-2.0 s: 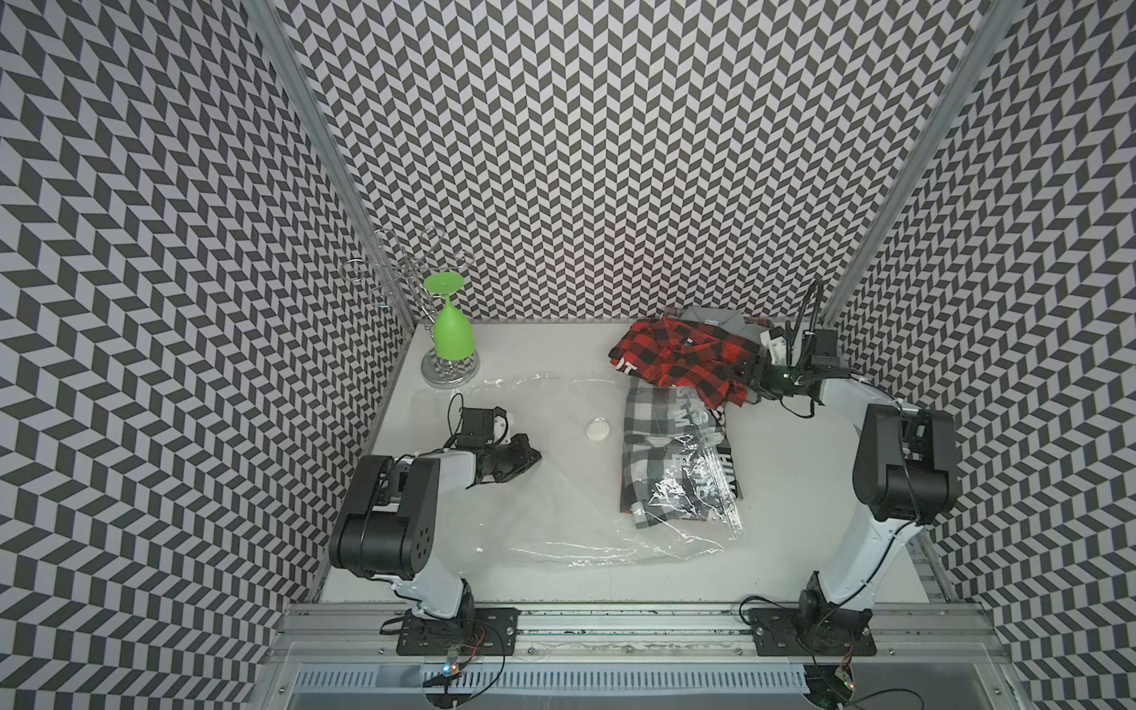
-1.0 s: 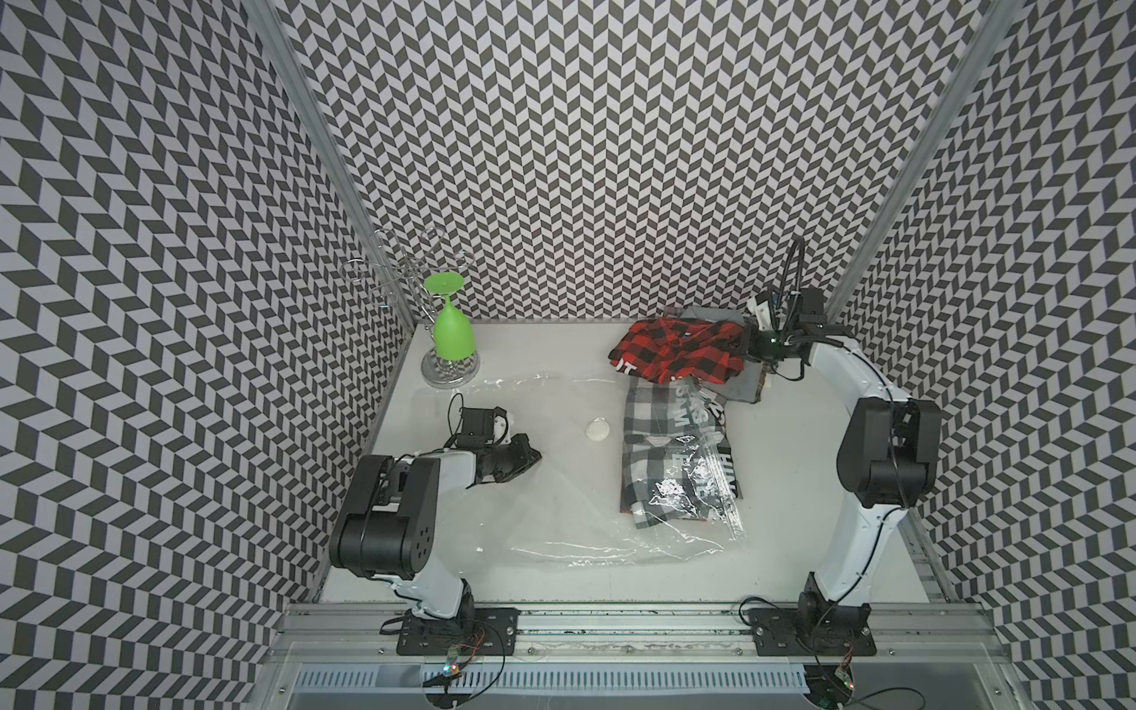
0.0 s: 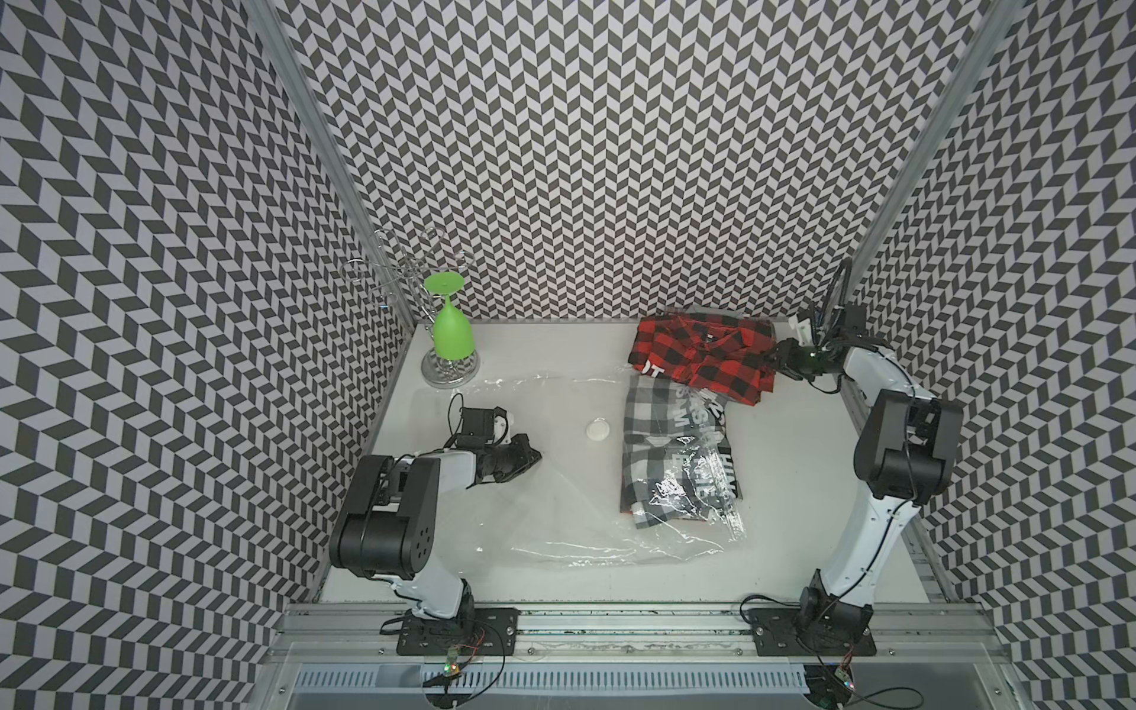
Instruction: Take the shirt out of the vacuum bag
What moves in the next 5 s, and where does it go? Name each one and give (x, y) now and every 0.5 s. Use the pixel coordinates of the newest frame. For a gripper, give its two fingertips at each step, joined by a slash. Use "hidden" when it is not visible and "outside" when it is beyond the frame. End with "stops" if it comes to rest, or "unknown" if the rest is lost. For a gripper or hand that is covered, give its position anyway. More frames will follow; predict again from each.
left gripper: (540, 454)/(540, 458) (540, 454)/(540, 458) (540, 454)/(540, 458) (540, 454)/(540, 458) (540, 454)/(540, 458) (540, 454)/(540, 458) (540, 454)/(540, 458) (547, 462)/(547, 466) (589, 429)/(589, 432) (608, 426)/(608, 430) (604, 442)/(604, 445)
right gripper: (769, 351)/(769, 357) (774, 360)/(776, 375) (715, 428)/(722, 444) (714, 419)/(720, 431) (713, 402)/(716, 409) (709, 398)/(711, 405) (702, 398)/(704, 405) (704, 399)/(704, 403) (702, 401)/(702, 404) (701, 394)/(701, 397) (700, 381)/(700, 385)

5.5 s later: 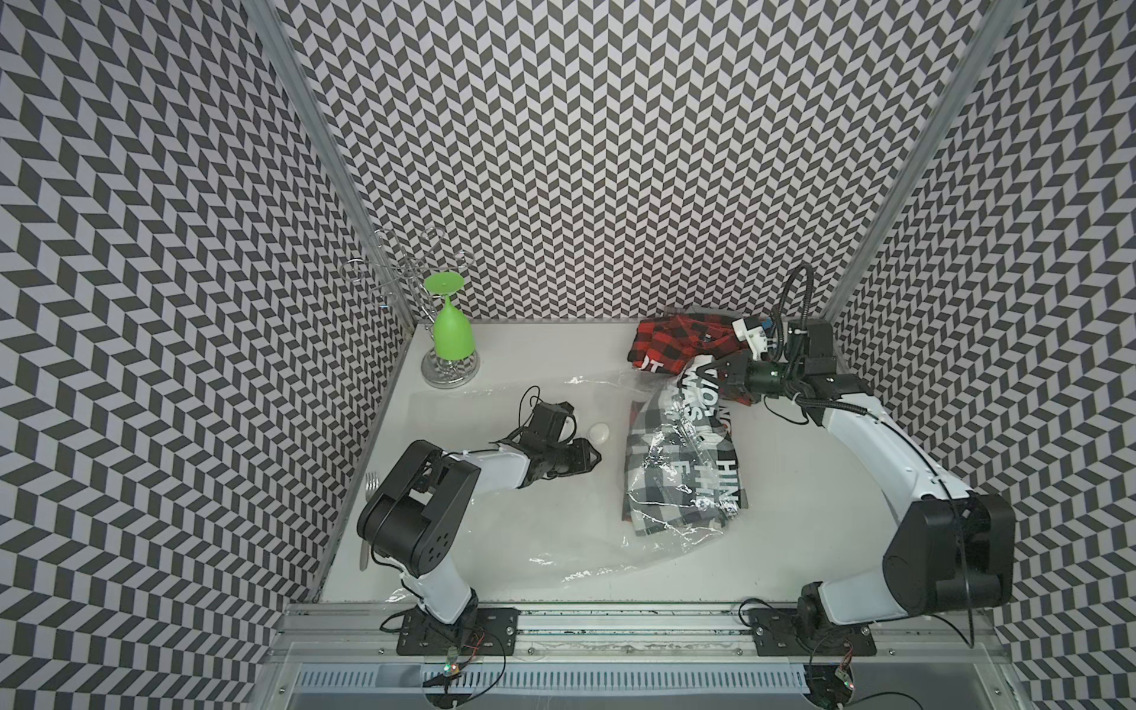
black and white plaid shirt: (683, 454) (700, 424) (712, 398) (747, 362) (781, 327) (800, 297) (708, 348) (684, 362) stops
left gripper: (600, 456)/(600, 460) (598, 456)/(598, 460) (598, 456)/(598, 460) (600, 445)/(600, 448) (601, 433)/(601, 437) (598, 426)/(598, 430) (585, 440)/(585, 444) stops
right gripper: (699, 369)/(699, 373) (711, 344)/(711, 348) (717, 321)/(717, 325) (763, 282)/(763, 286) (810, 242)/(810, 247) (806, 222)/(806, 227) (665, 323)/(668, 328) (651, 339)/(657, 350) (747, 319)/(749, 335) (747, 371)/(749, 380) (750, 367)/(752, 375)

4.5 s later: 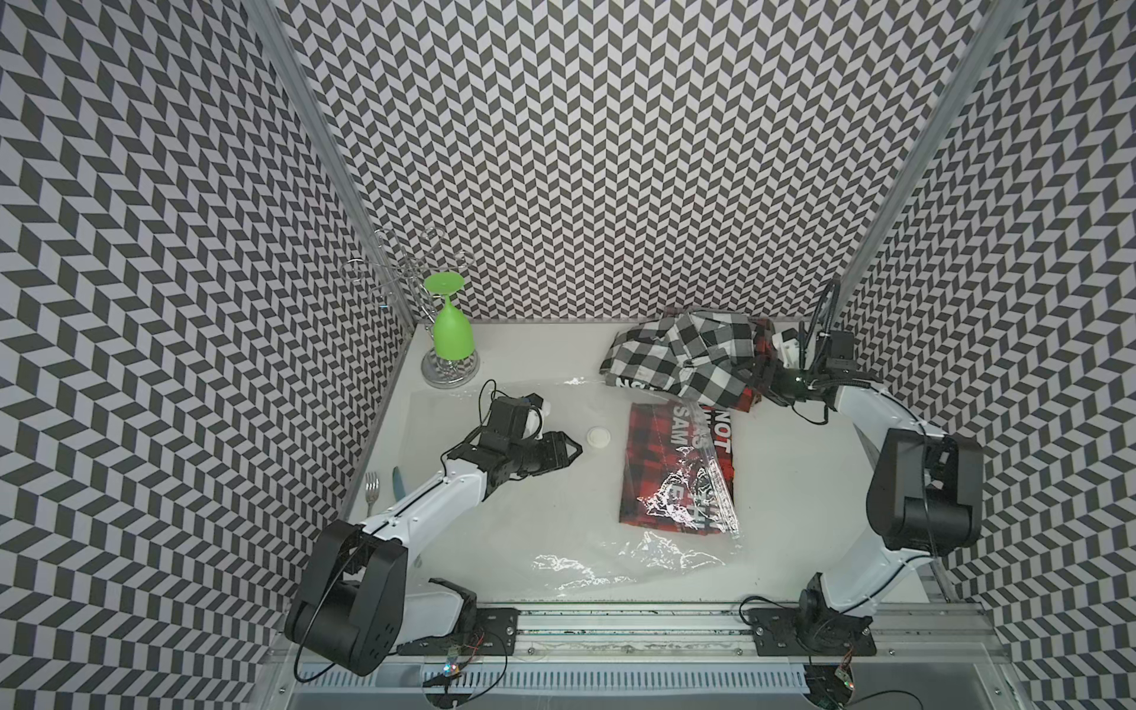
red plaid shirt with white lettering: (678, 467) (678, 467) (678, 467) (678, 467) (679, 474) (680, 476) (680, 476) (680, 476) (681, 476) (693, 476) (754, 445)
right gripper: (747, 371)/(749, 380) (750, 367)/(752, 375) (753, 363)/(755, 370) (756, 359)/(758, 366) (765, 366)/(767, 375) (765, 386)/(764, 399) (739, 432)/(743, 450) (724, 433)/(727, 445) (722, 429)/(723, 435) (739, 429)/(739, 435) (781, 392)/(781, 397)

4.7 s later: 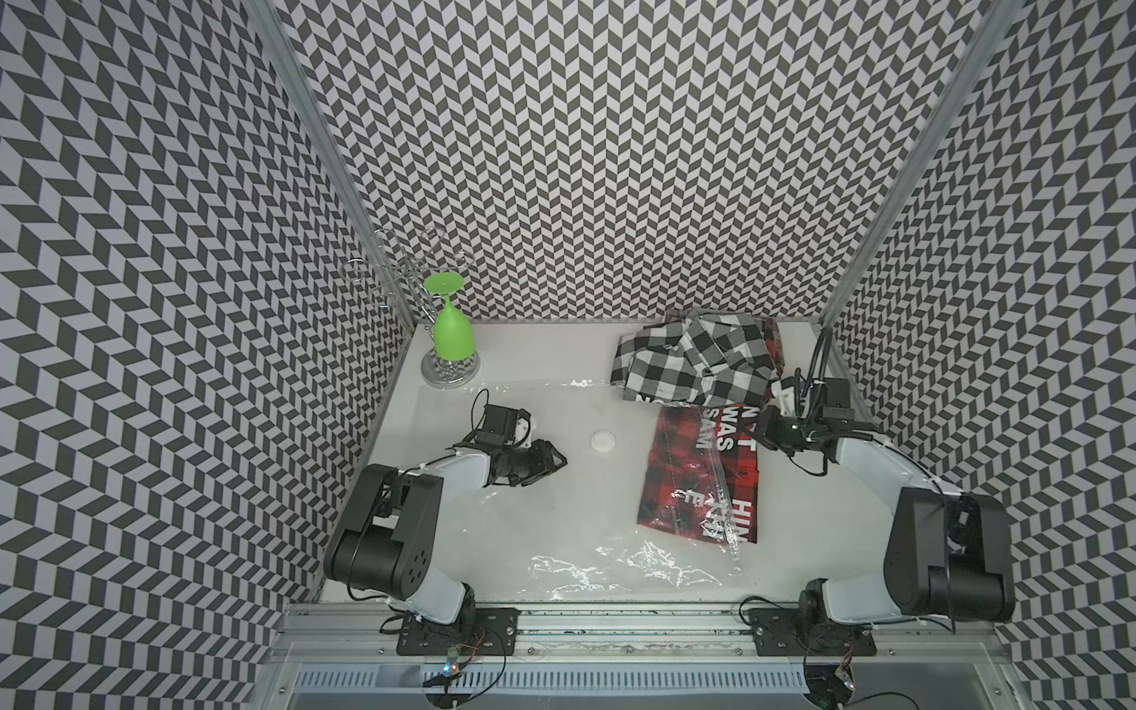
red plaid shirt with white lettering: (703, 474) (779, 431) (817, 350) (795, 339) (749, 351) (702, 363) stops
left gripper: (566, 460)/(566, 463) (564, 458)/(564, 461) (561, 456)/(561, 460) (560, 459)/(560, 463) (560, 463)/(560, 466) (559, 467)/(559, 470) (551, 402)/(547, 422) (541, 332)/(534, 371) (479, 389)/(490, 426) (495, 417)/(502, 458) (499, 402)/(506, 443)
right gripper: (747, 426)/(747, 431) (797, 375)/(797, 380) (859, 311)/(859, 316) (816, 302)/(818, 309) (743, 328)/(747, 338) (671, 355)/(676, 367) (721, 372)/(724, 394) (781, 389)/(781, 421) (769, 405)/(763, 437) (749, 417)/(744, 453) (756, 402)/(747, 438)

